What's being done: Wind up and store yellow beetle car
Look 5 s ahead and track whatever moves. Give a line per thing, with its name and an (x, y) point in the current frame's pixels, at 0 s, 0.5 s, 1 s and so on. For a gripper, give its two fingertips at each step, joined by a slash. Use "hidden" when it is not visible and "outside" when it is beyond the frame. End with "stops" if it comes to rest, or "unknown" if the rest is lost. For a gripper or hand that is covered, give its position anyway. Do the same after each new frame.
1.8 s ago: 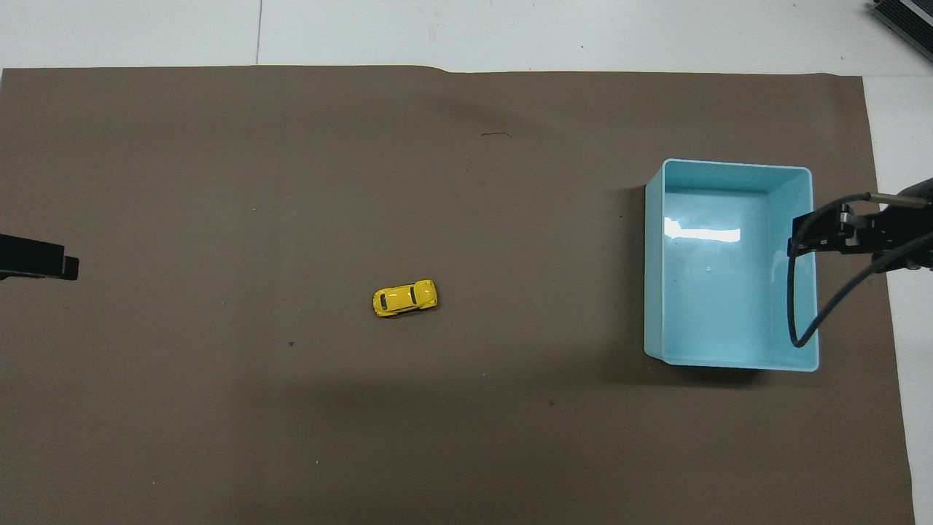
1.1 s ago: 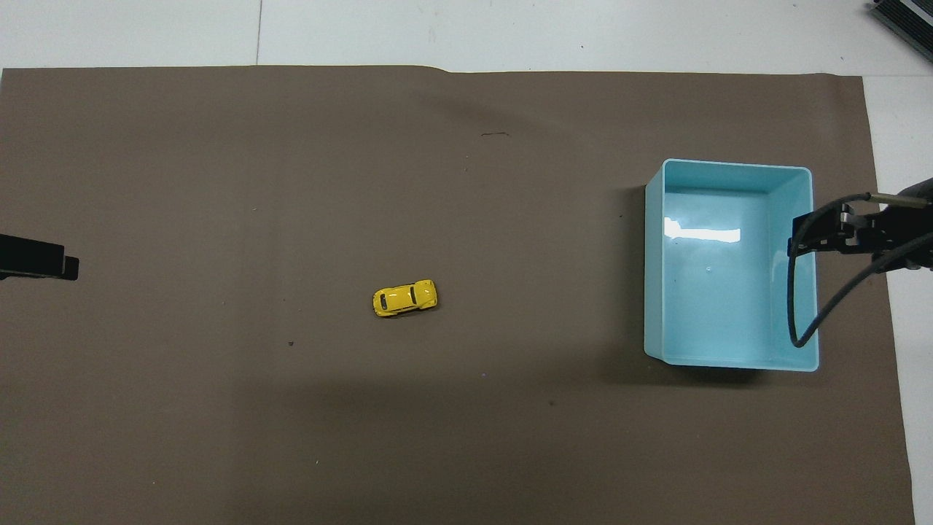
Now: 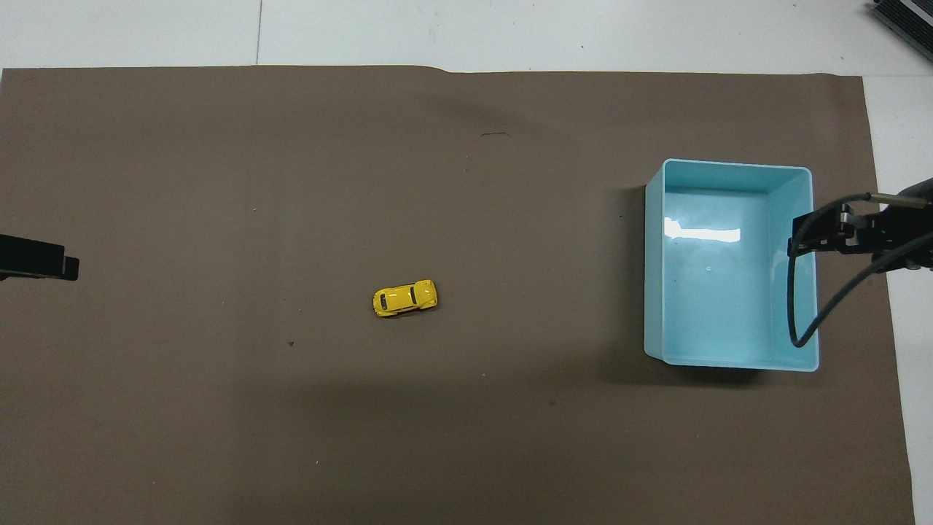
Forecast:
robot's left gripper: (67, 268)/outside (87, 259)/(2, 270) (120, 245)/(47, 279) (137, 222)/(88, 282) (165, 200)/(161, 268) (228, 196)/(243, 257) (310, 213)/(327, 267) (376, 245)/(395, 295) (394, 265)/(414, 312) (395, 272)/(411, 314) (411, 285)/(415, 308)

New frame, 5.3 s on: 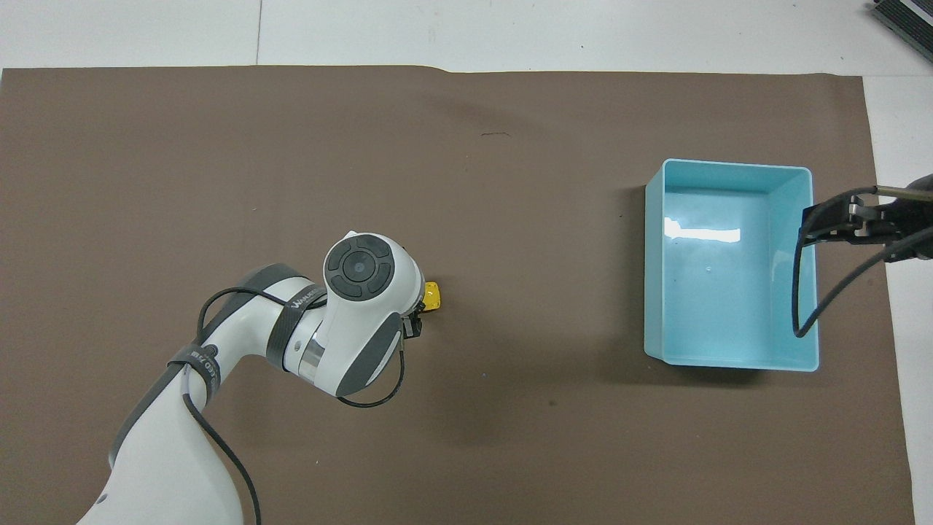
yellow beetle toy car: (408, 299) (374, 299) (322, 302) (311, 302) (389, 294) (546, 275) (603, 265) (614, 265) stops
robot's left gripper: (409, 285)/(414, 308) (376, 285)/(380, 308) (320, 288)/(323, 311) (309, 288)/(312, 312) (302, 253)/(308, 305) (298, 240)/(305, 293) (276, 198)/(285, 254) (249, 167)/(253, 228) (238, 160)/(220, 221) (228, 174)/(186, 222) (200, 208)/(138, 233)
robot's right gripper: (886, 251)/(805, 237) (884, 253)/(804, 239) (884, 253)/(804, 239) (884, 253)/(803, 239) (883, 253)/(803, 240) (884, 258)/(804, 243) (870, 272)/(793, 251) (802, 278)/(736, 239) (729, 272)/(686, 218) (655, 267)/(634, 211) (627, 274)/(618, 220)

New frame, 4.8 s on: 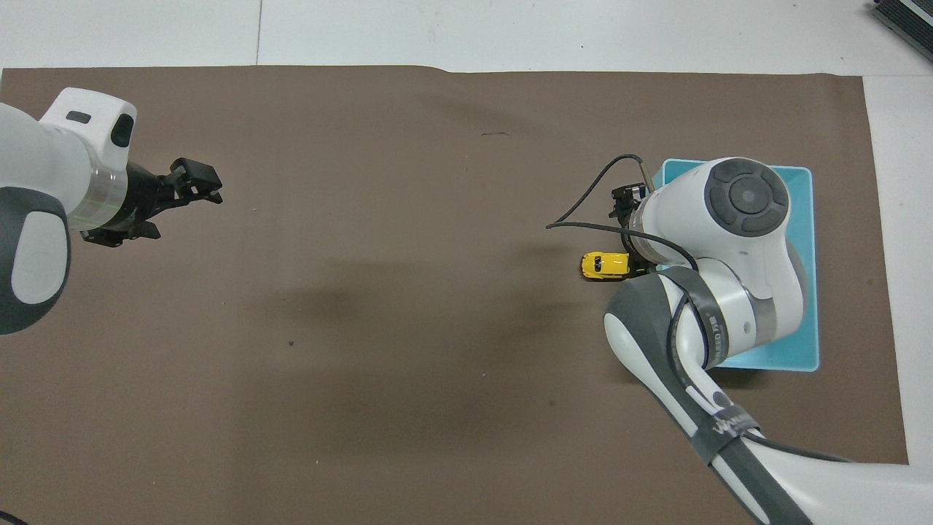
yellow beetle toy car: (614, 265) (614, 265) (614, 265) hidden hidden (633, 252) (665, 247) (701, 243) (730, 255) (740, 272) (720, 283)
robot's left gripper: (212, 197)/(154, 229) (175, 231)/(108, 241) (139, 244)/(66, 254) (83, 262)/(1, 268) (60, 273)/outside (61, 277)/outside (57, 281)/outside (56, 282)/outside stops
robot's right gripper: (628, 272)/(616, 217) (617, 285)/(611, 233) (614, 294)/(608, 245) (608, 282)/(603, 256) (601, 268)/(595, 240) (629, 268)/(616, 239) (682, 255)/(658, 232) (707, 247)/(679, 230) (739, 253)/(710, 243) (758, 274)/(729, 272) (731, 283)/(705, 283)

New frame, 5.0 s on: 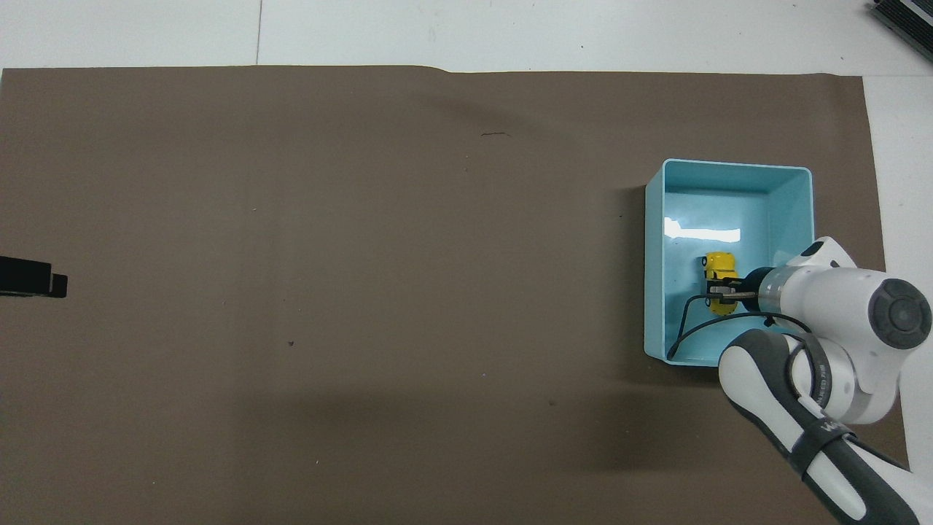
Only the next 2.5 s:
robot's right gripper: (731, 283)/(705, 283) (757, 276)/(706, 276) (831, 257)/(768, 251) (863, 261)/(789, 251) (906, 255)/(825, 243) (898, 250)/(818, 238)

